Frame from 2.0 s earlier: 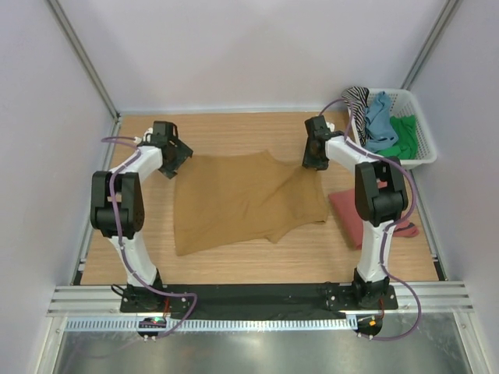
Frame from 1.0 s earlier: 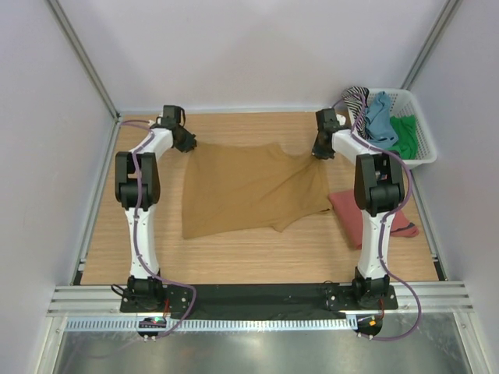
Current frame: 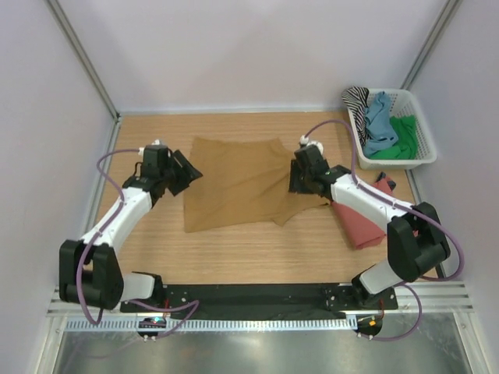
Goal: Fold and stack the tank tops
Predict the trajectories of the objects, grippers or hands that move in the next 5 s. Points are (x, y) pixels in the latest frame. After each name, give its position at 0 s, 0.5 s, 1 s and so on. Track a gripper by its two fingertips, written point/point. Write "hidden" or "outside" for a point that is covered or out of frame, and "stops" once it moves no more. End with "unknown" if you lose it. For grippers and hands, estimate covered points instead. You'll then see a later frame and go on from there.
robot's left gripper: (189, 184)/(200, 174) (179, 227)/(196, 213) (180, 232)/(195, 220) (185, 234)/(189, 231) (187, 230)/(187, 230) (189, 219)/(190, 218) (186, 234)/(192, 229) (189, 229)/(191, 228) (190, 220)/(190, 220) (193, 203)/(193, 203) (190, 185)/(190, 185)
robot's right gripper: (291, 187)/(302, 188) (279, 220)/(292, 218) (277, 221)/(282, 220) (276, 222)/(277, 221) (281, 224)/(282, 224) (278, 213)/(279, 213) (277, 215)/(278, 215) (278, 217)/(279, 217) (279, 214)/(280, 214) (281, 191)/(282, 191) (279, 190)/(280, 190)

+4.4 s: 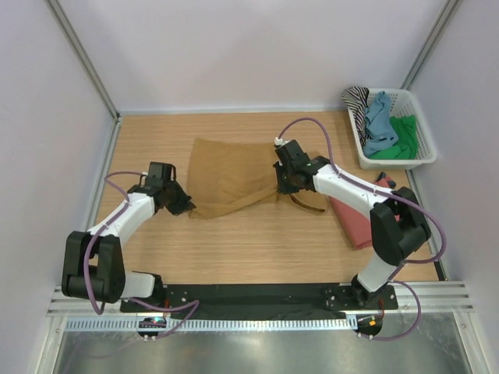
robot's left gripper: (194, 206)/(194, 206) (190, 185)/(190, 185) (185, 202)/(185, 202) (185, 207)/(185, 207) (185, 196)/(185, 196) (186, 183)/(187, 183) (181, 186)/(193, 171) (181, 196)/(193, 182) (186, 198)/(194, 189) (189, 195)/(189, 195) (186, 194)/(186, 194)
robot's right gripper: (280, 192)/(281, 191) (280, 188)/(281, 188) (281, 227)/(282, 227) (279, 221)/(280, 221) (276, 201)/(277, 201) (280, 192)/(282, 192) (279, 185)/(296, 184) (299, 201)/(320, 202) (309, 211)/(329, 212) (323, 212)/(323, 212) (319, 193)/(334, 199)

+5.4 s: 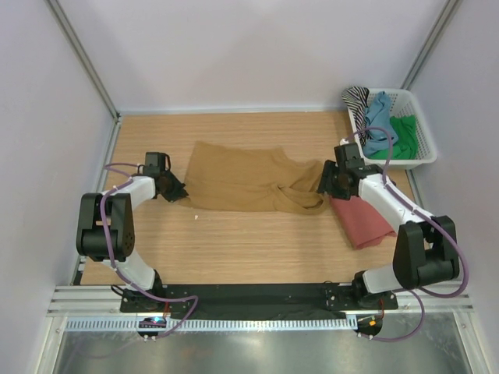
robot's left gripper: (186, 194)/(186, 194) (185, 194)/(185, 194) (185, 194)/(185, 194) (182, 194)/(182, 194) (179, 195)/(180, 193) (169, 191)/(180, 179) (176, 149)/(184, 138) (189, 147)/(197, 138) (192, 145)/(197, 141) (191, 145)/(191, 145) (184, 141)/(184, 141)
robot's right gripper: (318, 192)/(332, 196) (297, 206)/(310, 206) (302, 211)/(302, 211) (309, 202)/(311, 203) (307, 201)/(318, 204) (302, 173)/(312, 176) (280, 147)/(291, 150) (268, 147)/(278, 150) (272, 150)/(272, 150) (272, 150)/(272, 150) (276, 152)/(276, 152)

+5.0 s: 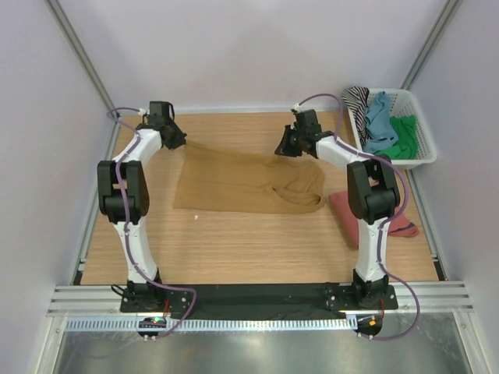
tan tank top: (246, 182) (247, 186) (247, 188) (249, 189) stops
robot's left gripper: (184, 142)/(184, 142) (184, 155)/(184, 155) (180, 161)/(180, 161) (177, 174)/(177, 174) (175, 165)/(175, 165) (172, 174)/(173, 174) (173, 197)/(174, 195) (161, 193)/(169, 182) (181, 181)/(183, 179) (182, 186)/(182, 186) (180, 187)/(180, 186)
robot's right gripper: (276, 153)/(276, 153) (272, 170)/(272, 170) (273, 174)/(273, 174) (273, 186)/(273, 186) (273, 177)/(274, 177) (272, 185)/(273, 185) (275, 197)/(278, 198) (278, 192)/(289, 193) (296, 171)/(313, 175) (298, 158)/(313, 162) (307, 167)/(307, 167)

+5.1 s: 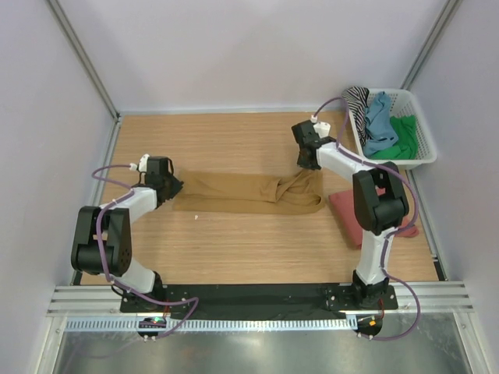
tan tank top: (249, 192) (249, 193) (249, 193) (249, 193) (249, 193) (253, 193) (267, 194) stops
robot's left gripper: (179, 186)/(180, 186) (178, 187)/(179, 187) (169, 190)/(178, 180) (179, 187)/(185, 182) (183, 184)/(184, 184) (198, 209)/(199, 209) (236, 248)/(243, 246) (218, 253)/(239, 247) (217, 233)/(235, 227) (233, 234)/(238, 233) (249, 243)/(249, 243)
robot's right gripper: (309, 166)/(309, 166) (318, 183)/(321, 185) (321, 182)/(330, 187) (310, 189)/(325, 196) (310, 204)/(316, 206) (307, 169)/(308, 170) (295, 142)/(300, 144) (286, 137)/(300, 142) (291, 149)/(305, 154) (289, 163)/(299, 168) (287, 158)/(288, 158)

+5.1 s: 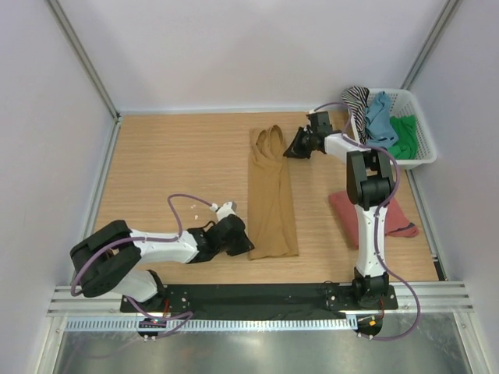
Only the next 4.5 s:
tan tank top: (271, 194) (271, 195) (271, 195) (270, 196) (268, 196) (267, 184) (266, 174) (266, 171) stops
robot's left gripper: (252, 246)/(252, 246) (247, 246)/(255, 243) (248, 248)/(255, 246) (252, 253)/(254, 253) (249, 253)/(249, 253) (245, 224)/(245, 224) (241, 183)/(241, 183) (248, 168)/(248, 168) (246, 160)/(246, 160) (240, 165)/(250, 160)
robot's right gripper: (285, 155)/(286, 156) (289, 167)/(301, 173) (294, 229)/(307, 232) (293, 249)/(300, 250) (294, 240)/(294, 240) (291, 220)/(291, 220) (288, 179)/(288, 179) (288, 168)/(288, 168) (290, 161)/(290, 161) (282, 156)/(295, 159)

